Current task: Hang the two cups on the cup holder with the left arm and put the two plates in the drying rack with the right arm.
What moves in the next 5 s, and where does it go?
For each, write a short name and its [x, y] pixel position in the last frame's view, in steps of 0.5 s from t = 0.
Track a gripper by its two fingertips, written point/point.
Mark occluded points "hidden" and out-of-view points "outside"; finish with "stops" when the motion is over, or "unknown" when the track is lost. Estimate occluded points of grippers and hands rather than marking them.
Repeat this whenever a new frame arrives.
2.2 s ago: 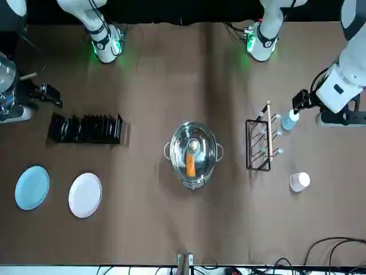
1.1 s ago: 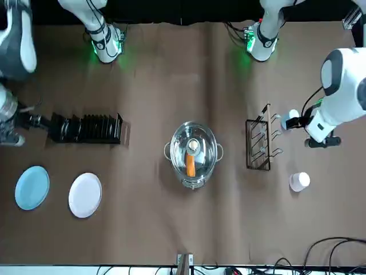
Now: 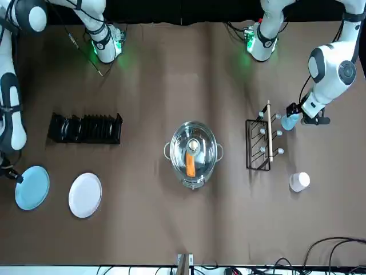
light blue plate: [32, 188] [32, 188] [33, 188] [34, 187] [40, 177] [41, 158] [37, 131] [45, 122] [54, 125] [58, 128] [59, 126]
light blue cup: [290, 120] [290, 120] [290, 121] [289, 121] [293, 121] [302, 120] [295, 127] [287, 132] [282, 135] [280, 138] [277, 138]
left gripper: [21, 179]/[22, 183] [24, 176]/[25, 180] [26, 175]/[27, 178] [27, 174]/[28, 177] [26, 171]/[27, 174] [22, 157]/[23, 160] [26, 133]/[27, 136] [39, 129]/[40, 131] [48, 134]/[49, 137] [51, 138]/[52, 140] [52, 137]/[54, 141]
right gripper: [287, 113]/[289, 117] [283, 114]/[286, 119] [283, 116]/[285, 120] [283, 117]/[285, 121] [289, 118]/[290, 121] [299, 119]/[300, 122] [293, 129]/[296, 133] [286, 136]/[289, 141] [281, 139]/[285, 144] [278, 141]/[281, 146] [276, 142]/[280, 148]

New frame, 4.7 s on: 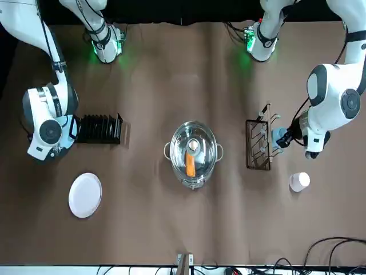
white plate: [85, 195] [85, 195] [85, 195] [85, 195] [85, 195] [79, 185] [72, 172] [64, 159] [45, 135] [53, 122] [64, 120]
white cup: [300, 182] [300, 182] [300, 182] [300, 182] [300, 182] [300, 183] [301, 184] [301, 185] [300, 184] [299, 164] [290, 151]
left gripper: [52, 138]/[53, 140] [52, 137]/[55, 141] [63, 146]/[67, 151] [70, 170]/[71, 174] [75, 184]/[76, 188] [69, 178]/[69, 182] [58, 166]/[59, 169] [47, 153]/[48, 156] [34, 133]/[35, 136] [48, 120]/[49, 123] [62, 123]/[63, 126]
right gripper: [277, 142]/[280, 147] [275, 142]/[280, 149] [281, 147]/[285, 152] [295, 150]/[297, 156] [296, 161]/[298, 166] [295, 168]/[297, 173] [295, 174]/[297, 178] [295, 179]/[297, 183] [293, 180]/[295, 184] [292, 163]/[295, 168] [284, 153]/[288, 159]

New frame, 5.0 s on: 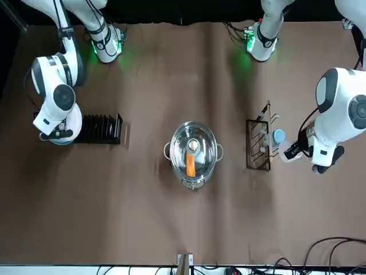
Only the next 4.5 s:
white plate: [64, 120] [70, 123] stops
white cup: [290, 151] [286, 153] [285, 153] [283, 154] [281, 155] stops
left gripper: [62, 123]/[63, 126] [69, 126]/[70, 129] [72, 128]/[73, 131] [72, 128]/[75, 132] [71, 128]/[75, 133] [71, 124]/[71, 131] [67, 111]/[67, 117] [63, 98]/[63, 104] [63, 94]/[63, 100] [64, 88]/[63, 93]
right gripper: [284, 153]/[288, 159] [280, 154]/[283, 160] [278, 154]/[282, 160] [275, 155]/[279, 161] [274, 156]/[278, 162] [274, 158]/[278, 164] [286, 151]/[288, 158] [294, 143]/[295, 150] [290, 135]/[293, 143] [293, 117]/[296, 125]

